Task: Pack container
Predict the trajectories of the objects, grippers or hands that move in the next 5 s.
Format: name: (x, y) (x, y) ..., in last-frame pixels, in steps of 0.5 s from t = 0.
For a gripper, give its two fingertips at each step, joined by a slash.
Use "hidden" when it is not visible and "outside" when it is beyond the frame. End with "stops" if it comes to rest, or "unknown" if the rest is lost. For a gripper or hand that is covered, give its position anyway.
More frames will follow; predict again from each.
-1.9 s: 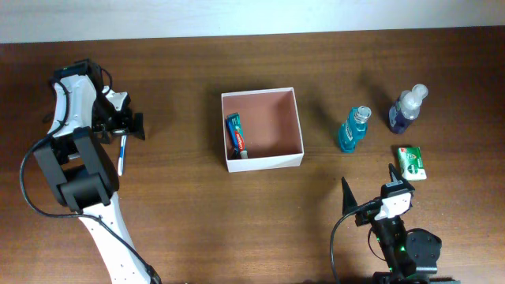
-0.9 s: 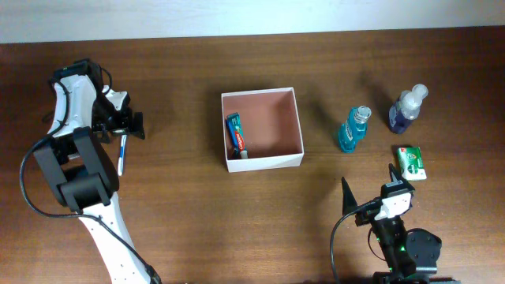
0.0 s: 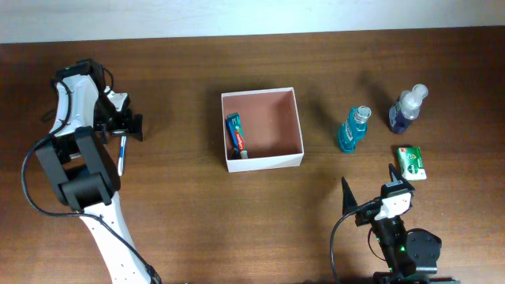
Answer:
blue and white toothbrush: (123, 147) (123, 147) (124, 147) (125, 147) (128, 147) (127, 130) (160, 115) (222, 112) (251, 125) (252, 135) (244, 135)
robot's left gripper: (111, 143)/(144, 140) (111, 142)/(144, 140) (119, 141)/(143, 140) (127, 141)/(136, 141) (130, 145)/(133, 144) (126, 134)/(128, 134) (159, 97)/(160, 97) (243, 108)/(244, 108) (251, 117)/(252, 117) (252, 129)/(254, 129) (245, 129)/(247, 129)

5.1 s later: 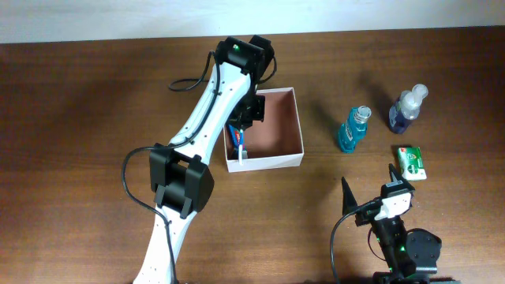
robot's left gripper: (243, 128)/(245, 128) (244, 122)/(246, 122) (243, 120)/(245, 121) (243, 121)/(244, 121) (241, 127)/(242, 127) (241, 127)/(243, 127) (238, 136)/(241, 136) (237, 135)/(244, 136) (234, 105)/(253, 109) (214, 114)/(233, 113) (220, 124)/(236, 123)

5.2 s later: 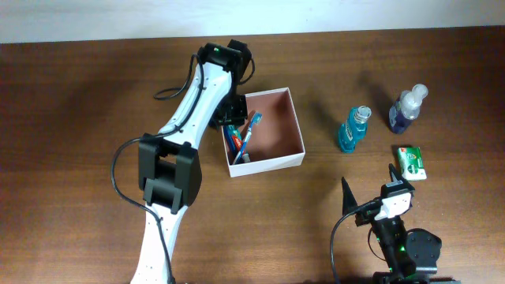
robot's left gripper: (221, 129)/(235, 128) (228, 129)/(228, 129) (227, 127)/(227, 127) (220, 126)/(228, 126) (220, 112)/(232, 112) (192, 85)/(219, 86) (106, 90)/(145, 79) (98, 91)/(137, 79) stops
robot's right gripper: (344, 178)/(384, 167) (344, 178)/(384, 167) (344, 178)/(384, 167) (344, 178)/(384, 167) (344, 178)/(384, 167) (344, 178)/(384, 167) (344, 178)/(384, 167) (344, 178)/(384, 167) (350, 175)/(391, 167) (363, 168)/(417, 157) (391, 129)/(465, 111)

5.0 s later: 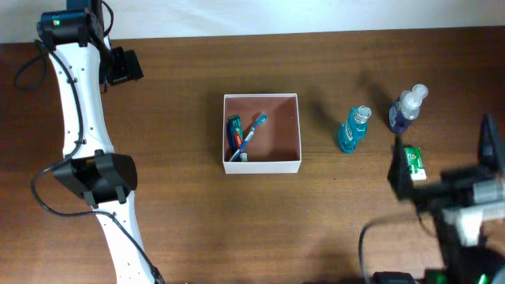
teal mouthwash bottle: (353, 130) (353, 130) (353, 130) (353, 130) (353, 130) (353, 130) (353, 130) (353, 130) (353, 130) (353, 132) (353, 119)
robot's right gripper: (391, 129)/(465, 111) (354, 80)/(396, 68) (345, 111)/(381, 109) (345, 103)/(381, 102) (348, 100)/(385, 107) (337, 114)/(374, 117) (337, 118)/(374, 119) (337, 120)/(368, 122) (341, 121)/(363, 122) (346, 122)/(359, 122) (351, 114)/(359, 114)

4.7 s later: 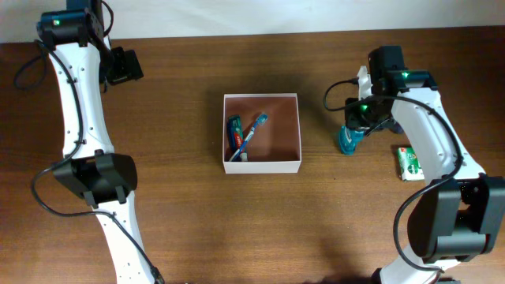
teal mouthwash bottle: (353, 133) (347, 108) (315, 86) (290, 98) (291, 106) (292, 110) stops
robot's right gripper: (348, 124)/(357, 124) (346, 97)/(355, 97) (309, 78)/(317, 78) (286, 90)/(294, 91) (289, 95)/(297, 95) (286, 99)/(294, 99) (285, 101)/(293, 101) (285, 101)/(293, 101) (281, 100)/(299, 101) (286, 78)/(311, 80) (382, 43)/(420, 50)

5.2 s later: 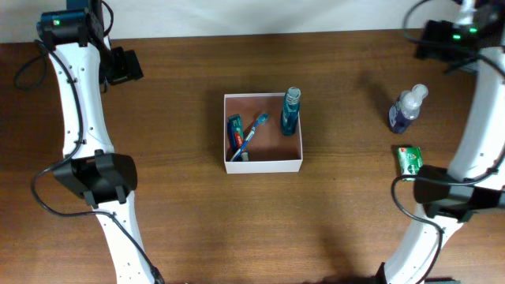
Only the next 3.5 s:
robot's right gripper: (420, 53)/(462, 64) (424, 83)/(467, 91) (391, 89)/(428, 99) (395, 84)/(433, 96) (405, 85)/(442, 99) (403, 93)/(433, 105) (408, 98)/(426, 105) (411, 94)/(427, 99)

